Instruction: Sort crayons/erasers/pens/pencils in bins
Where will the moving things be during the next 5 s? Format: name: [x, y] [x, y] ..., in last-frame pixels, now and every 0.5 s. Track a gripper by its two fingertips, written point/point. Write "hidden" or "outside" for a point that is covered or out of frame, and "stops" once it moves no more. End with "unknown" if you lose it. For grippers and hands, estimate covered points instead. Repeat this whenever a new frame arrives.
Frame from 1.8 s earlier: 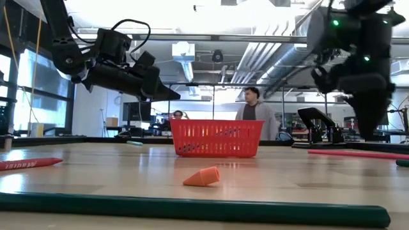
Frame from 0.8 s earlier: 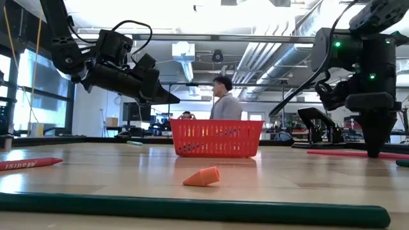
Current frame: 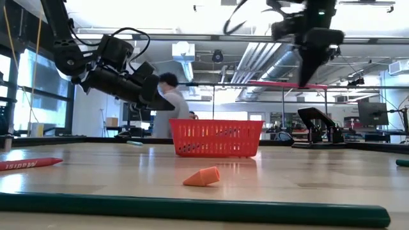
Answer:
red pencil: [288, 84] [255, 96] [222, 107] [220, 111] [217, 116] [219, 116] [221, 116] hidden hidden hidden hidden
robot's left gripper: [174, 109]/[174, 109] [174, 109]/[174, 109] [173, 110]/[174, 110] [174, 110]/[174, 110] [174, 110]/[174, 110] [174, 110]/[174, 110] [174, 110]/[174, 110] [177, 109]/[177, 109] [170, 117]/[170, 117] [164, 125]/[164, 125] [170, 121]/[170, 121]
robot's right gripper: [303, 87]/[303, 87] [257, 104]/[257, 104] [237, 105]/[237, 105] [238, 112]/[237, 112] [235, 114]/[235, 114] [234, 114]/[234, 114] [235, 114]/[235, 114] [236, 115]/[229, 113] [247, 84]/[247, 84] [262, 91]/[262, 91] [265, 91]/[265, 91]

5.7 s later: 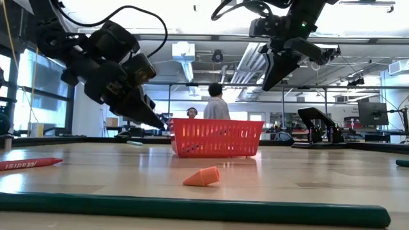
robot's left gripper: [162, 127]/[162, 127] [175, 124]/[175, 124] [175, 117]/[175, 117] [166, 102]/[166, 102] [164, 105]/[164, 105] [164, 107]/[164, 107] stops
robot's right gripper: [265, 91]/[265, 91] [265, 91]/[265, 91] [281, 95]/[281, 95] [339, 111]/[339, 111] [403, 132]/outside outside outside outside outside outside outside

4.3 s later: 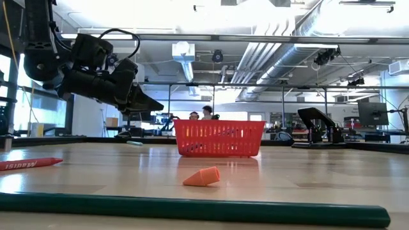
orange cap eraser: [203, 177] [203, 177] [203, 177] [203, 177] [203, 177] [203, 177] [203, 177] [202, 176] [197, 170] [71, 68] hidden
robot's left gripper: [163, 109]/[163, 108] [163, 108]/[163, 108] [163, 108]/[163, 108] [171, 98]/[171, 98] [172, 103]/[172, 103] [192, 126]/[190, 124] [215, 143]/[217, 141] [209, 176]/[212, 180] [214, 174]/[215, 175] [112, 64]/[112, 64] outside
robot's right gripper: outside outside outside [294, 81]/[294, 81] [257, 71]/[257, 71] [259, 60]/[259, 60] [270, 52]/[270, 52] [279, 45]/[279, 45] stops

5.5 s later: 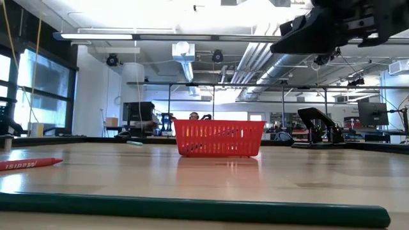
red crayon: [27, 164] [27, 164] [27, 164] [27, 164] [27, 164] [34, 161] [54, 148] [113, 99] [183, 58] [220, 19] [223, 7]
robot's left gripper: outside outside outside outside outside outside [29, 152]/[29, 152] [109, 102]/[109, 102] [188, 69]/[188, 69] [224, 23]/[224, 23] [226, 10]/[226, 10]
robot's right gripper: [273, 49]/[273, 49] [264, 57]/[264, 57] [259, 58]/[259, 58] [259, 51]/[259, 51] [259, 52]/[259, 52] [259, 52]/[259, 52] [259, 52]/[259, 52] [260, 56]/[260, 56] [273, 60]/[273, 60] [255, 9]/[253, 15] outside/[232, 5]

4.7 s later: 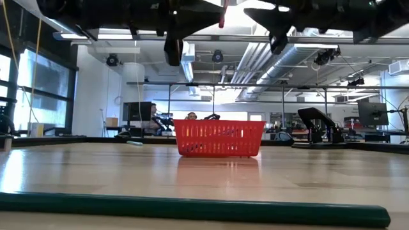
red crayon: [224, 10] [223, 6] [222, 6] [217, 9] [212, 12] [281, 37] [373, 42] hidden hidden hidden hidden
robot's left gripper: [225, 15]/[225, 15] [226, 10]/[226, 10] [226, 9]/[226, 9] [225, 17]/[225, 8] [202, 20]/[201, 7] [187, 43]/[186, 33] [180, 57]/[181, 49] [180, 59]/[181, 51] [180, 59]/[181, 51] [180, 58]/[181, 52] [181, 60]/[181, 60]
robot's right gripper: outside/[244, 10] outside/[220, 4] outside outside [203, 0]/[203, 2] [224, 29]/[224, 31] outside outside outside outside outside

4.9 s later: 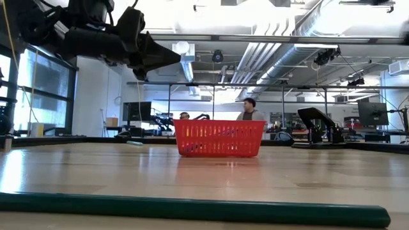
light blue eraser: [135, 143] [135, 143] [135, 143] [135, 143] [135, 143] [134, 143] [133, 143] [132, 143] [130, 134] [129, 126] [157, 102]
robot's left gripper: [181, 59]/[181, 58] [182, 81]/[182, 81] [169, 90]/[170, 90] [146, 110]/[155, 108] [135, 131]/[147, 130] [132, 142]/[144, 141] [125, 143]/[137, 144] [127, 144]/[135, 144] [126, 143]/[128, 143] [124, 131]/[125, 131] [156, 103]/[157, 103]
robot's right gripper: outside [309, 70]/[309, 70] [271, 88]/[271, 88] [256, 84]/[256, 84] [257, 67]/[257, 67] [261, 55]/[261, 55] stops

